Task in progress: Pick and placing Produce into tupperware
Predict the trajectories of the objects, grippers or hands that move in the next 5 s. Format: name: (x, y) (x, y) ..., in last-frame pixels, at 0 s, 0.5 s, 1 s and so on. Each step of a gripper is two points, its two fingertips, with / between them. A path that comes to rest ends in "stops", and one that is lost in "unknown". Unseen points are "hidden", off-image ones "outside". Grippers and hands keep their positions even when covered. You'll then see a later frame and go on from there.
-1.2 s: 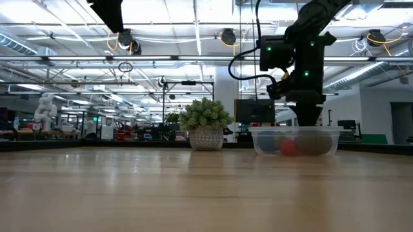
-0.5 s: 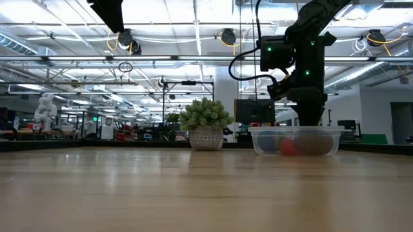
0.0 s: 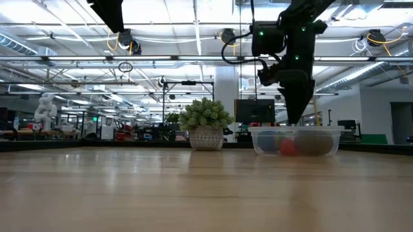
robot's left gripper: (117, 35)/(123, 34) (117, 35)/(122, 34) (132, 23)/(136, 18) outside outside (78, 18)/outside (84, 40)/(80, 21) (84, 37)/(81, 20) (89, 43)/(85, 25) (102, 55)/(99, 40) (106, 71)/(104, 57)
robot's right gripper: (293, 135)/(296, 134) (279, 111)/(284, 116) (253, 63)/(255, 75) outside outside outside outside/(334, 6) outside/(346, 7) outside/(334, 12) (342, 10)/(330, 24) (341, 16)/(329, 29)

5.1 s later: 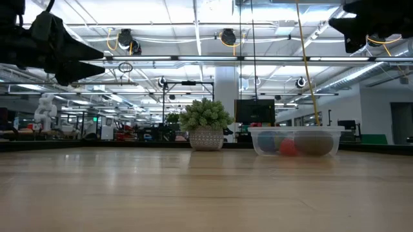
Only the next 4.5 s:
robot's left gripper: (106, 71)/(104, 57) (106, 73)/(104, 59) (107, 80)/(106, 67) (108, 78)/(107, 65) (107, 82)/(107, 66) stops
robot's right gripper: (340, 22)/(328, 34) (334, 53)/(322, 61) (327, 66)/(317, 72) (323, 80)/(314, 84) stops

